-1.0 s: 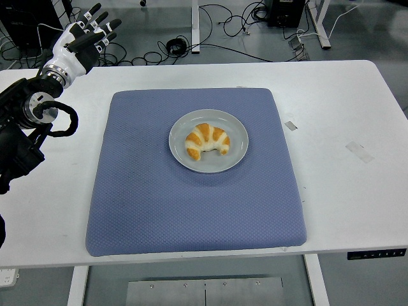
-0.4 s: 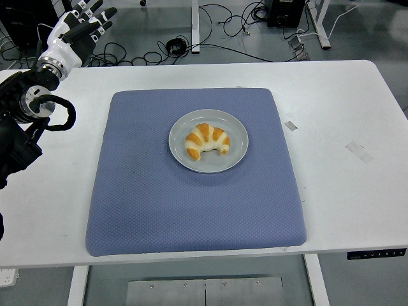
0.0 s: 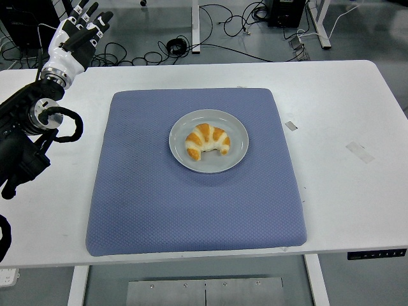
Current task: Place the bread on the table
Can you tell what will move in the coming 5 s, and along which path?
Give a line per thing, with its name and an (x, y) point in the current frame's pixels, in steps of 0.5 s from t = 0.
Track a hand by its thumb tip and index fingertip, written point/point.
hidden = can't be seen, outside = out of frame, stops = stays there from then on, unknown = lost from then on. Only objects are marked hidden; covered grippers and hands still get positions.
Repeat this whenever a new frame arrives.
golden croissant: (208, 141) (208, 141) (208, 141) (208, 141) (208, 141) (208, 141) (208, 141) (208, 141) (208, 141) (207, 135) (206, 119)
white and black robot hand: (112, 13)/(87, 1) (126, 17)/(102, 1) (155, 34)/(137, 3) (173, 67)/(163, 25) (182, 101)/(186, 56) (193, 132)/(207, 86) (207, 147)/(222, 101) (210, 150)/(224, 111) (210, 149)/(222, 119) (208, 141)/(219, 116) (206, 123)/(216, 105)

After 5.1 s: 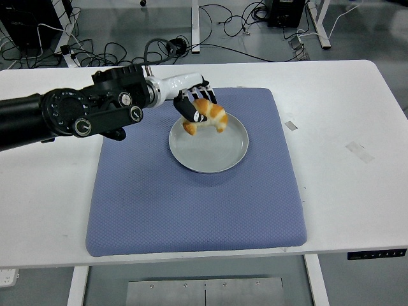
golden croissant: (205, 116) (174, 86) (134, 102) (133, 114) (136, 117) stops
white and black robot hand: (206, 119)/(215, 103) (175, 88)/(184, 71) (136, 103)/(143, 87) (135, 115)/(142, 100) (138, 119)/(145, 103) (143, 118)/(149, 93) (150, 89)/(145, 49) (150, 36)/(129, 5) (135, 18)/(109, 1) (123, 9)/(97, 0) (120, 1)/(93, 0)

